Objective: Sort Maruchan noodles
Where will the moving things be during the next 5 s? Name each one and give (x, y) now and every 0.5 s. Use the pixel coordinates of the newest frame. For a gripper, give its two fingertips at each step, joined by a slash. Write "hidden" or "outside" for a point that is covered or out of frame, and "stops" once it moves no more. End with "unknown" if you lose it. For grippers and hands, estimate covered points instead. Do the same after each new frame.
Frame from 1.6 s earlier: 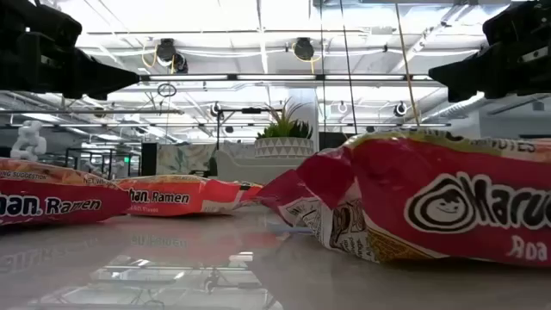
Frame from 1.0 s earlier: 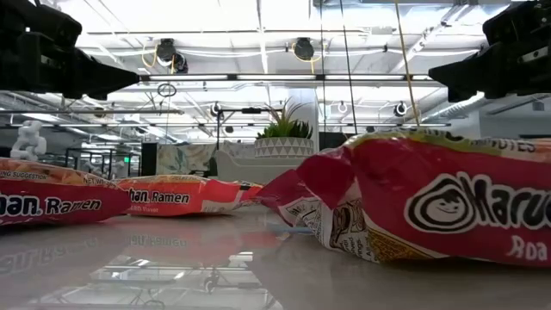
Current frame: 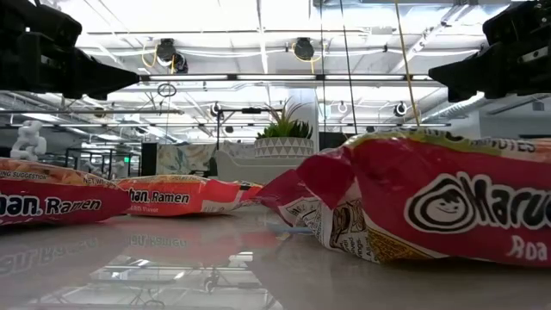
robot's right gripper: (433, 90)/(433, 90) (433, 90)/(433, 90) (433, 90)/(433, 90) (433, 90)/(433, 90) (433, 90)/(433, 90) (433, 90)/(433, 90) (433, 90)/(433, 90) (432, 65)/(432, 65) (422, 74)/(422, 74) (411, 59)/(411, 59) (387, 34)/(387, 34)

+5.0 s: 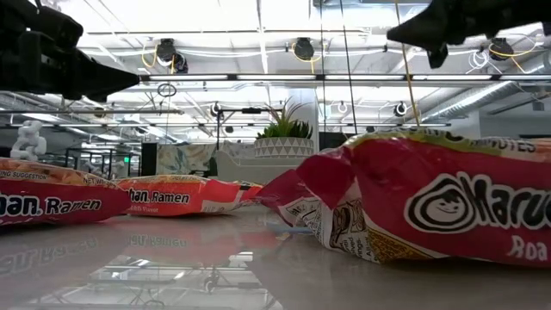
robot's right gripper: (387, 34)/(387, 34) (373, 49)/(373, 49) (390, 77)/(390, 77) (412, 116)/(407, 117) (442, 158)/(434, 157) (467, 187)/(457, 182) (480, 205)/(467, 199) (479, 209)/(478, 209) (455, 191)/(455, 191) (416, 157)/(416, 157) (376, 98)/(376, 98)

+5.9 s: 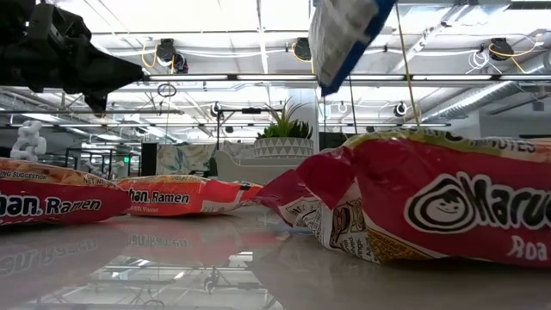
blue ramen packet: (351, 24) (350, 10) (345, 5) (345, 23) (349, 28) (345, 35) (346, 37) (345, 43) (335, 51) (337, 56) (322, 53)
robot's left gripper: (144, 75)/(142, 71) (162, 61)/(150, 41) (209, 40)/(196, 12) outside (271, 19)/outside (286, 14)/outside (300, 13)/outside (332, 28)/outside (327, 36)/(301, 18) (324, 38)/(307, 26) (331, 43)/(325, 30)

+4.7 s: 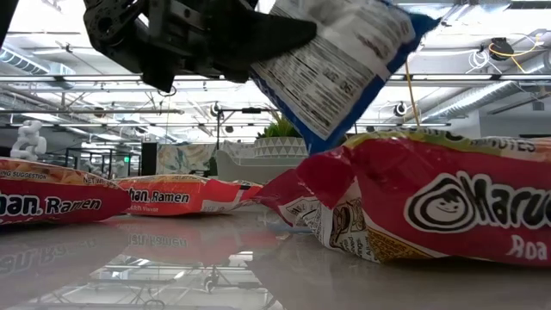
blue ramen packet: (338, 59) (312, 50) (291, 6) (287, 4) (278, 15) (265, 45) (264, 44) (258, 65) (255, 104) (251, 118) (246, 131)
robot's left gripper: (329, 44)/(314, 33) (312, 37)/(311, 24) outside outside (270, 16)/(279, 6) (265, 52)/(275, 46) (263, 31)/(274, 25) (261, 70)/(272, 67) (250, 103)/(263, 103) (238, 117)/(251, 117) (239, 125)/(252, 126)

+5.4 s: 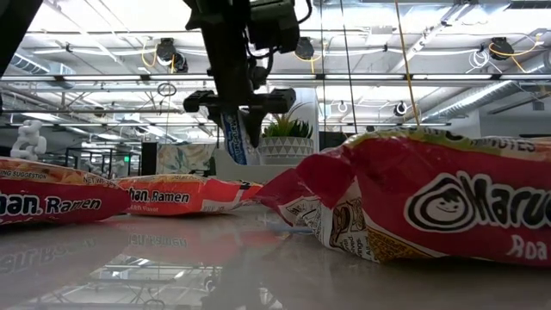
blue ramen packet: (242, 142) (239, 147) (237, 152) stops
robot's left gripper: (242, 143)/(256, 144) (241, 143)/(254, 144) (231, 143)/(255, 146) (228, 120)/(254, 122) (222, 60)/(241, 56) (211, 21)/(227, 9) (205, 21)/(216, 7) (214, 13)/outside (231, 23)/(240, 7) (241, 41)/(251, 24) (246, 47)/(256, 30)
robot's right gripper: outside outside outside outside outside (414, 10)/(408, 19) (393, 74)/(388, 78) (388, 74)/(383, 79) (387, 82)/(382, 88) (398, 150)/(386, 152) (402, 183)/(387, 177)

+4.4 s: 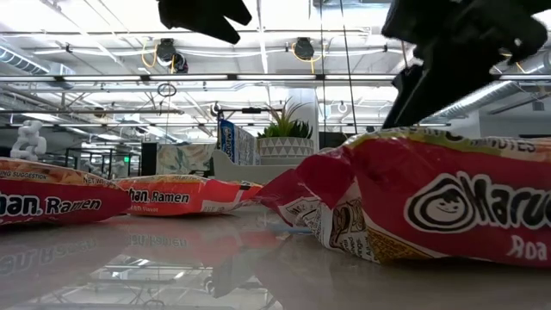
blue ramen packet: hidden hidden hidden hidden hidden hidden hidden (338, 154) (338, 122) (345, 113) (343, 106)
robot's left gripper: (241, 41)/(251, 24) (246, 47)/(256, 30) (246, 47)/(255, 31) (243, 42)/(251, 21) (238, 41)/(245, 19) (237, 42)/(244, 21) (236, 42)/(245, 20) (243, 43)/(253, 20) (281, 47)/(298, 32) (292, 41)/(307, 27) (294, 50)/(310, 38)
robot's right gripper: (396, 139)/(385, 143) (400, 175)/(386, 171) (394, 188)/(384, 183) (391, 189)/(382, 186) (392, 235)/(382, 225) (384, 232)/(379, 225) (369, 219)/(369, 218) (368, 142)/(368, 142) (379, 87)/(379, 87) (377, 76)/(377, 76) (373, 74)/(373, 74)

